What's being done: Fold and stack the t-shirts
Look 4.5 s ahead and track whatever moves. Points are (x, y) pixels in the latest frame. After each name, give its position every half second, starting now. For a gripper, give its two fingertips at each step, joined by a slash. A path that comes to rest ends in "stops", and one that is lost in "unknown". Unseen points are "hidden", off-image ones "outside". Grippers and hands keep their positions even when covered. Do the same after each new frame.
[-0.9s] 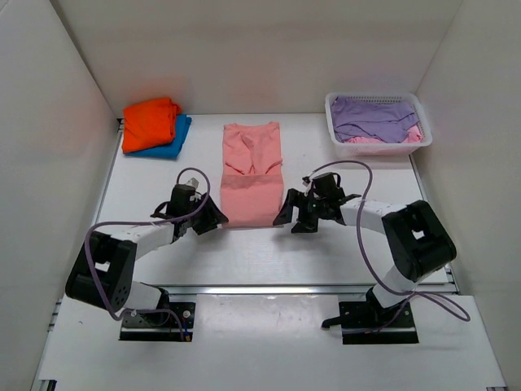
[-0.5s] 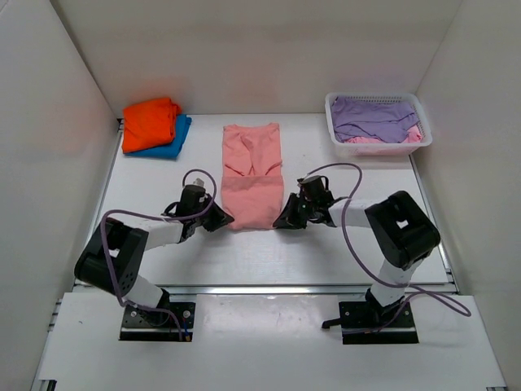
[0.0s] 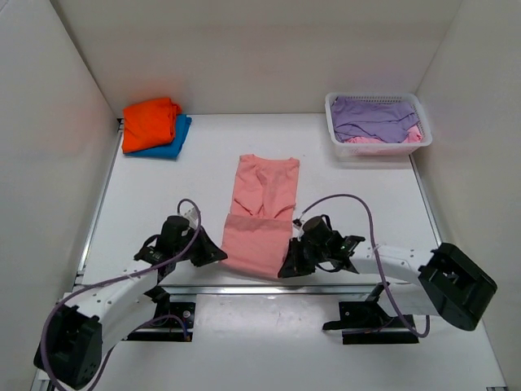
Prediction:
salmon pink t-shirt: (260, 217) (262, 194) (264, 189) (265, 189) (265, 189) (256, 183) (226, 159) (184, 128) (159, 118) (151, 118)
robot's left gripper: (225, 255)/(225, 255) (235, 174)/(236, 174) (231, 163)/(239, 155) (228, 175)/(240, 168) (234, 179)/(250, 173) (246, 187)/(246, 187) (210, 136)/(210, 136) (172, 104)/(172, 104) (127, 101)/(128, 101) (125, 116)/(146, 107)
robot's right gripper: (279, 274)/(281, 274) (287, 188)/(290, 190) (300, 151)/(313, 159) (299, 179)/(313, 185) (299, 181)/(312, 186) (302, 182)/(314, 188) (302, 179)/(314, 184) (300, 172)/(311, 177) (291, 177)/(302, 181) (289, 189)/(305, 194)

